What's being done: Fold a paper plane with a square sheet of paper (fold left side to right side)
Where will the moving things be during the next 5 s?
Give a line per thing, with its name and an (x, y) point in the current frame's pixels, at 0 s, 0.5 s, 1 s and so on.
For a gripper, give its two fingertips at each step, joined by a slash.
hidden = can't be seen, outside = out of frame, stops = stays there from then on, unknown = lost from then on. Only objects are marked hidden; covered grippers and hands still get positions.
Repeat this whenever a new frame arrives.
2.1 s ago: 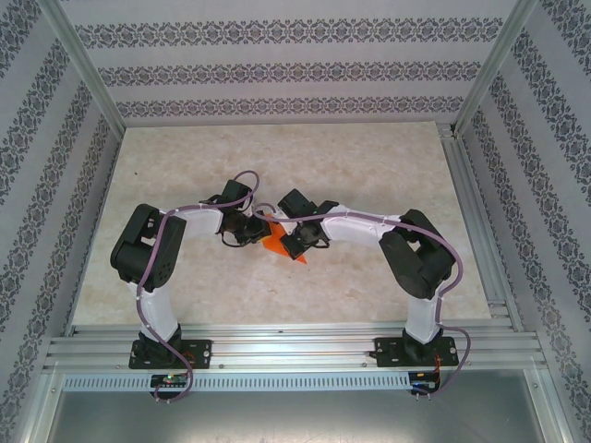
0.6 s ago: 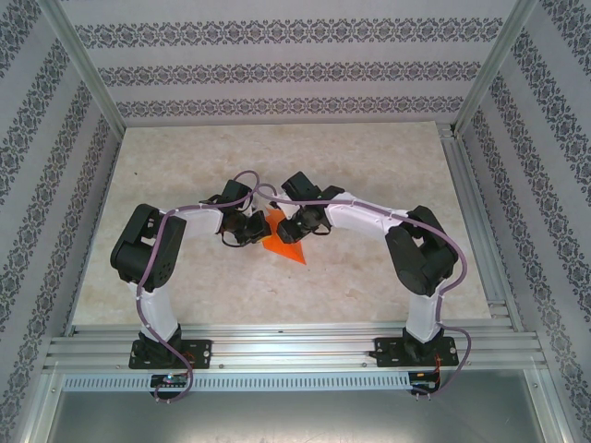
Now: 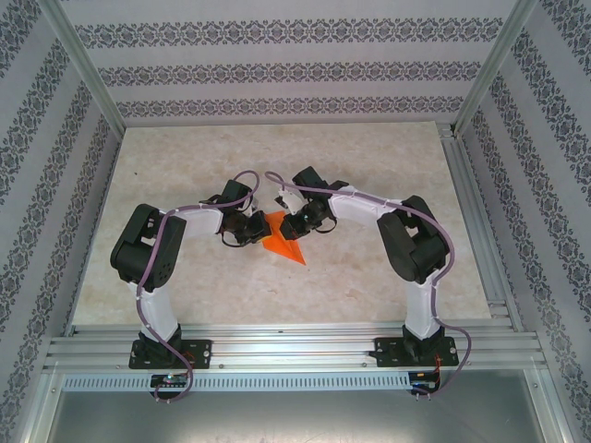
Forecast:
orange folded paper: (283, 237) (282, 235) (282, 235) (282, 235) (279, 233) (278, 209) (271, 205) (264, 221) (264, 228) stops
robot's left gripper: (269, 237)/(270, 236) (269, 237)/(270, 236) (269, 237)/(270, 236) (269, 237)/(270, 236) (258, 236)/(266, 232) (218, 216)/(232, 207) (221, 228)/(233, 219) (235, 232)/(238, 229) (254, 229)/(256, 227) stops
robot's right gripper: (283, 237)/(283, 237) (287, 234)/(287, 234) (287, 235)/(289, 234) (286, 227)/(291, 226) (288, 224)/(288, 224) (291, 199)/(291, 199) (281, 193)/(281, 193) (274, 215)/(274, 215) (272, 221)/(272, 221) (272, 223)/(272, 223) (277, 222)/(277, 222)

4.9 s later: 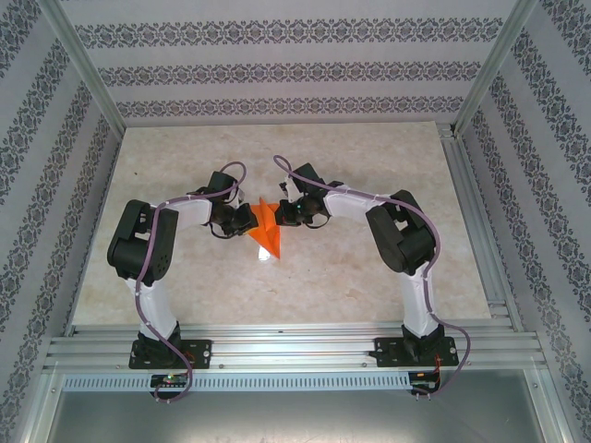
robot's left gripper: (255, 229)/(257, 228) (256, 228)/(257, 227) (256, 228)/(258, 227) (256, 227)/(258, 226) (256, 227)/(258, 226) (256, 227)/(258, 226) (256, 227)/(260, 225) (255, 212)/(259, 210) (275, 222)/(277, 221) (273, 227)/(275, 226) (273, 228)/(275, 227)
robot's right gripper: (277, 223)/(277, 223) (276, 222)/(276, 222) (276, 222)/(276, 222) (279, 222)/(279, 222) (280, 222)/(280, 222) (279, 222)/(279, 222) (279, 222)/(279, 222) (280, 223)/(280, 223) (281, 223)/(281, 223) (281, 222)/(281, 222) (283, 215)/(286, 215)

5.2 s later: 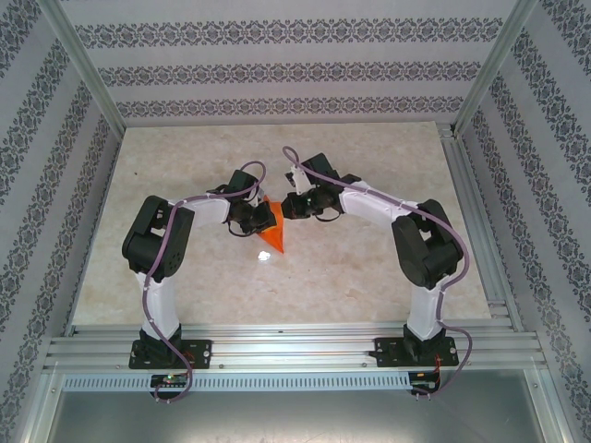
robot's left gripper: (273, 228)/(275, 227) (273, 228)/(275, 227) (274, 227)/(275, 227) (273, 227)/(275, 227) (275, 229)/(276, 228) (275, 229)/(276, 228) (275, 229)/(276, 228) (253, 206)/(259, 202) (272, 244)/(272, 244) (277, 239)/(277, 239) (280, 241)/(280, 241)
robot's right gripper: (282, 214)/(283, 214) (273, 241)/(273, 241) (277, 249)/(277, 249) (277, 252)/(277, 252) (281, 266)/(281, 266) (277, 246)/(277, 246) (277, 255)/(277, 255) stops

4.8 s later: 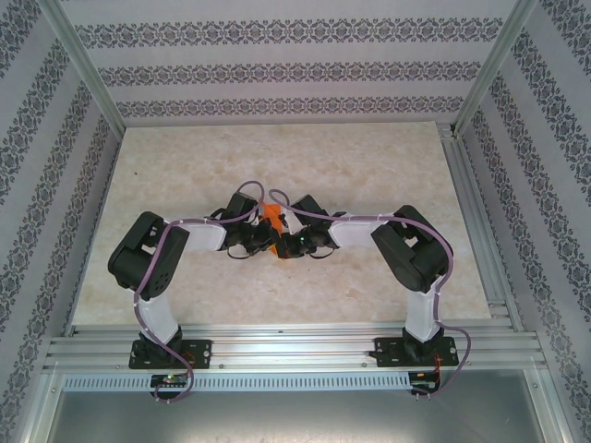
robot's left gripper: (280, 242)/(280, 242) (277, 231)/(277, 231) (272, 225)/(272, 225) (270, 212)/(271, 211) (256, 193)/(258, 192) (214, 165)/(223, 159) (242, 233)/(252, 226) (257, 221)/(265, 215) (261, 217)/(268, 213) stops
robot's right gripper: (278, 256)/(278, 256) (278, 256)/(278, 256) (278, 256)/(278, 256) (277, 251)/(277, 251) (277, 253)/(277, 253) (277, 256)/(282, 255) (298, 216)/(306, 216) (305, 219)/(313, 220) stops

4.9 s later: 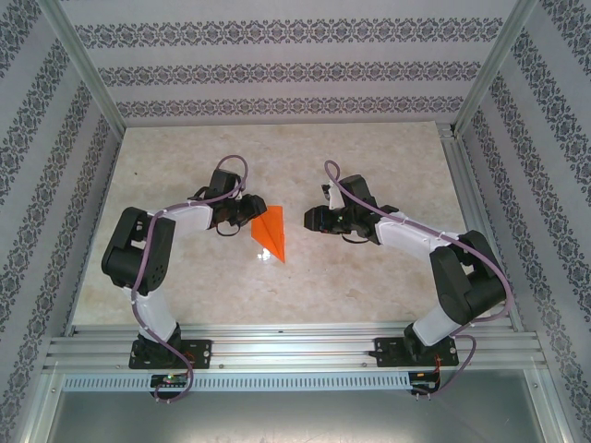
orange folded paper: (269, 229) (270, 229) (272, 230) (272, 218) (272, 195) (272, 176) (272, 174) (274, 175) (282, 180) (294, 201) (302, 231)
robot's left gripper: (257, 215)/(265, 210) (260, 218)/(268, 212) (265, 216)/(272, 212) (271, 213)/(272, 212) (269, 170)/(269, 170) (268, 155)/(268, 155) (270, 151)/(270, 151) (270, 152)/(271, 152) (254, 160)/(264, 156) (192, 177)/(211, 169) (187, 196)/(207, 186)
robot's right gripper: (303, 222)/(312, 224) (303, 222)/(312, 224) (303, 222)/(312, 224) (302, 222)/(311, 224) (302, 209)/(314, 212) (280, 210)/(282, 208) (274, 204)/(275, 206) (279, 202)/(279, 203) (290, 207)/(290, 207) (314, 227)/(315, 227) (307, 259)/(312, 246)

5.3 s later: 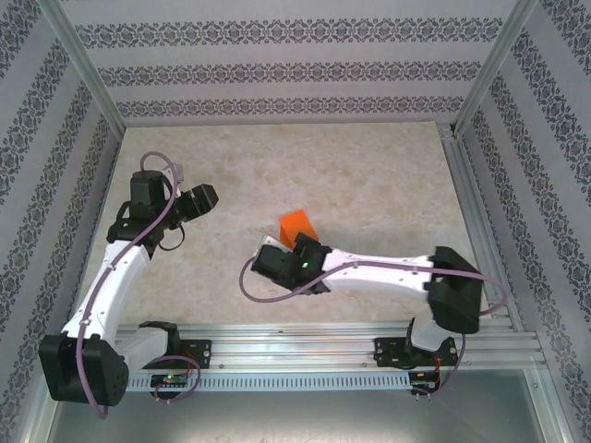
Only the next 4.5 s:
robot's left gripper: (197, 203)/(215, 195) (264, 234)/(278, 229) (291, 229)/(298, 226) (302, 226)/(302, 226) (304, 225)/(304, 225) (300, 223)/(300, 223) (281, 223)/(293, 225) (287, 243)/(302, 253) (304, 250)/(322, 265) (305, 253)/(313, 260)
robot's right gripper: (288, 271)/(303, 245) (331, 208)/(364, 204) (339, 213)/(363, 216) (336, 217)/(349, 219) (317, 217)/(326, 219) (316, 214)/(318, 215) (319, 222)/(319, 222) stops

